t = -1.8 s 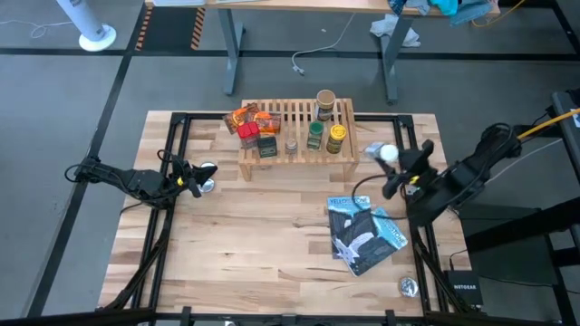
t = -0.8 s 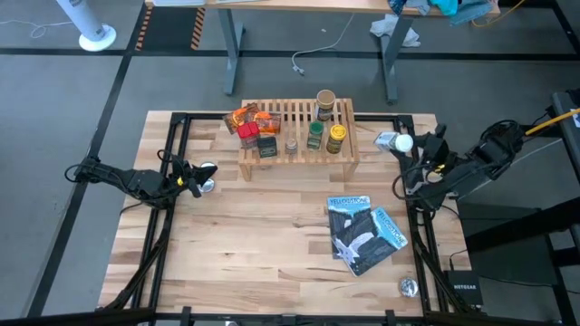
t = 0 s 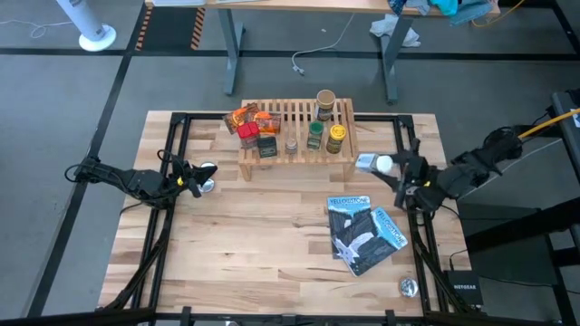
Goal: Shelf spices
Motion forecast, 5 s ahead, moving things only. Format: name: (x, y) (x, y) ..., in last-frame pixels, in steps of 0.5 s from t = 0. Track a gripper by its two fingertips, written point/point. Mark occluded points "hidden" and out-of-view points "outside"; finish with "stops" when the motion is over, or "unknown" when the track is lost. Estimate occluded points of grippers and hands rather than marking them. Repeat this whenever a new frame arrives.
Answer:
white-capped spice bottle: (374, 163) (365, 145) (363, 128) (361, 111) (358, 115) (356, 118) (352, 119) stops
robot's right gripper: (372, 171)/(376, 157) (360, 154)/(365, 141) (364, 132)/(370, 121) (359, 117)/(363, 107) (356, 121)/(359, 111) (356, 125)/(359, 116) (352, 125)/(356, 115) (352, 123)/(355, 111) (355, 118)/(359, 106) (374, 124)/(378, 112) (390, 146)/(390, 145)

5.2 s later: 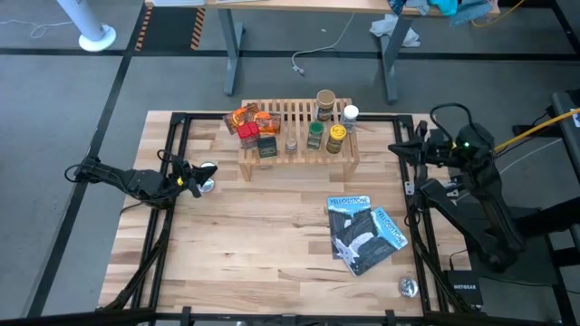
robot's right gripper: (388, 146)/(388, 145) (375, 159)/(375, 159) (364, 172)/(364, 172) (361, 181)/(361, 181) (361, 182)/(361, 182) (359, 177)/(359, 177) (361, 169)/(361, 168) (361, 169)/(361, 168) (359, 193)/(359, 192) (361, 203)/(361, 202) (361, 203)/(361, 203)

